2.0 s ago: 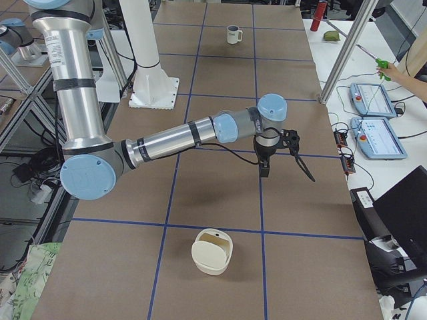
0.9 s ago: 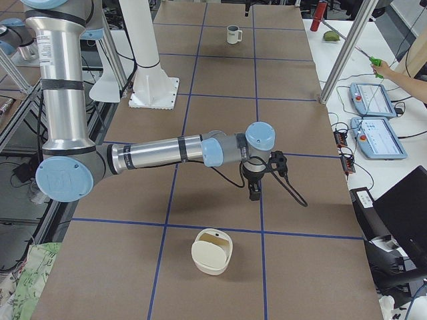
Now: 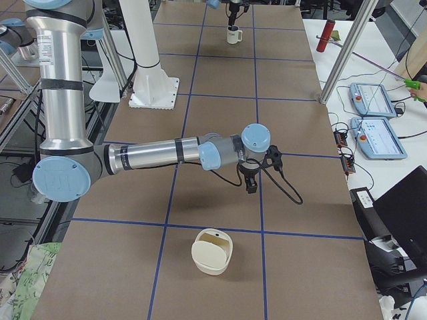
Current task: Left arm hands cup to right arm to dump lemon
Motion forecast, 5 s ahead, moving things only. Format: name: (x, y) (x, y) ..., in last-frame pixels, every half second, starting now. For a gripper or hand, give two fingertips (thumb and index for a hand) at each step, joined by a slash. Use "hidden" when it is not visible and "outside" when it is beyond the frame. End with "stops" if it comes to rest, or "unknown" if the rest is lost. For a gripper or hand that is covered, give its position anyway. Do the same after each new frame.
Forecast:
white mug: (234, 35) (237, 36) (242, 39) (250, 46) (255, 62) (259, 75) (263, 72) (267, 69) (267, 69) (263, 72) (259, 74)
red bottle: (326, 36) hidden hidden (354, 71) (364, 74) (372, 77) hidden hidden hidden hidden hidden
green-handled reacher tool: (378, 66) (382, 73) (385, 79) hidden hidden hidden hidden (382, 91) stops
human hand: (415, 83)/(408, 89) outside outside (368, 60)/(360, 69) (374, 61)/(366, 70) (380, 61)/(372, 71) outside outside outside outside outside
robot's left gripper: (230, 31)/(227, 35) (229, 35)/(229, 36) (238, 37)/(238, 37) (244, 47)/(244, 48) (247, 65)/(247, 65) (253, 73)/(253, 73) (259, 68)/(259, 68) (261, 65)/(261, 65) (259, 65)/(260, 65) (254, 69)/(254, 69) (250, 71)/(250, 71)
robot's right gripper: (243, 169)/(249, 189) (243, 169)/(248, 189) (245, 167)/(250, 187) (253, 152)/(259, 172) (262, 129)/(270, 147) (265, 108)/(274, 123) (260, 95)/(269, 108) (253, 86)/(260, 97) (244, 80)/(251, 91) (243, 77)/(249, 88) (243, 76)/(250, 87)

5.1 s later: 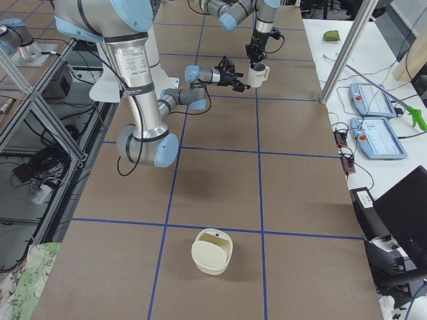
white mug: (258, 75) (255, 76) (252, 77) (251, 76) (250, 76) (250, 82) (252, 98) (253, 117) (243, 156) (234, 189) (228, 209)
lemon slice: hidden hidden hidden hidden hidden hidden hidden hidden (237, 169) (231, 189) hidden
robot's left gripper: (249, 71)/(249, 72) (245, 72)/(246, 73) (243, 74)/(243, 74) (242, 73)/(242, 74) (240, 74)/(241, 74) (241, 66)/(247, 70) (250, 50)/(262, 55) (254, 48)/(267, 54) stops
robot's right gripper: (244, 76)/(250, 87) (245, 77)/(251, 88) (245, 76)/(251, 87) (245, 76)/(251, 87) (246, 77)/(252, 87) (246, 76)/(252, 86) (248, 81)/(253, 92) (253, 113)/(256, 128) (244, 149)/(246, 168) (235, 183)/(235, 203) (233, 199)/(229, 218)

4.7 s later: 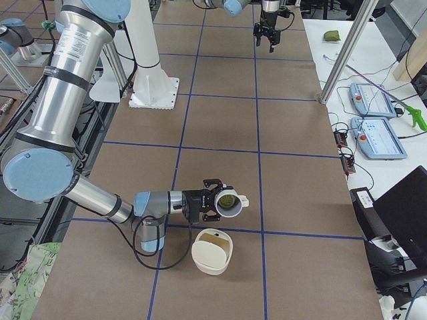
white mug: (230, 202) (227, 214) (224, 217) (221, 218) (220, 219) (221, 218) (233, 206) (247, 172) (261, 138) (266, 110) (260, 90)
lemon slice: (227, 201) hidden hidden (218, 245) stops
robot's right gripper: (233, 192)/(232, 212) (233, 202)/(228, 218) (234, 207)/(228, 217) (232, 212)/(225, 214) (229, 218)/(222, 213) (230, 215)/(223, 208) (245, 201)/(237, 197) (268, 181)/(258, 180) (284, 136)/(275, 144) (265, 97)/(261, 112) (255, 83)/(255, 98)

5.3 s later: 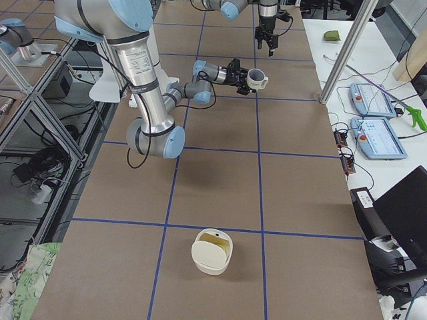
white mug: (257, 79) (257, 77) (257, 75) (256, 73) (254, 72) (253, 72) (253, 72) (253, 73) (252, 73) (253, 69) (254, 61)
robot's left gripper: (259, 53)/(269, 59) (254, 56)/(263, 63) (248, 60)/(255, 67) (245, 65)/(249, 70) (245, 66)/(248, 69) (246, 66)/(248, 69) (246, 66)/(248, 69) (246, 67)/(247, 68) (246, 67)/(247, 67) (248, 64)/(248, 64) (252, 56)/(252, 56)
robot's right gripper: (256, 79)/(256, 92) (256, 76)/(257, 86) (257, 74)/(258, 84) (256, 74)/(257, 83) (254, 72)/(254, 82) (253, 73)/(254, 83) (253, 73)/(254, 83) (254, 73)/(254, 83) (253, 74)/(254, 85) (250, 79)/(251, 90) (251, 85)/(252, 95)

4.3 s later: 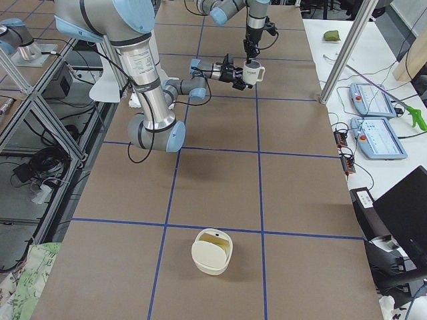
white mug: (252, 73) (254, 65) (255, 57) (251, 49) (246, 43) (241, 39) stops
robot's left gripper: (247, 66)/(247, 66) (251, 59)/(251, 59) (251, 51)/(251, 51) (245, 41)/(245, 41) (243, 34)/(242, 34) (238, 35)/(238, 35) (236, 32)/(235, 33) (239, 22)/(237, 27) (243, 12)/(241, 17) (246, 5)/(245, 11) (248, 3)/(248, 9)
robot's right gripper: (251, 76)/(252, 87) (249, 83)/(250, 94) (256, 86)/(258, 95) (265, 96)/(269, 107) (274, 107)/(281, 119) (279, 127)/(290, 142) (262, 150)/(274, 166) (253, 157)/(263, 174) (246, 167)/(255, 186) (248, 171)/(255, 191) (252, 172)/(258, 192)

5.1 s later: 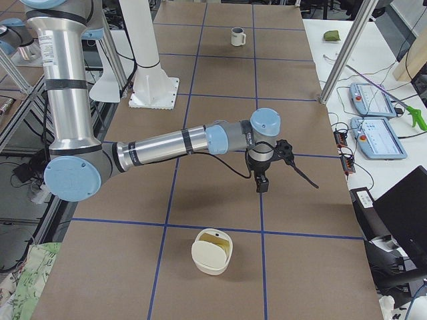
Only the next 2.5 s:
robot's right gripper: (252, 171)/(259, 191) (254, 170)/(261, 190) (255, 168)/(263, 188) (256, 167)/(264, 187) (257, 166)/(265, 185) (259, 163)/(267, 182)

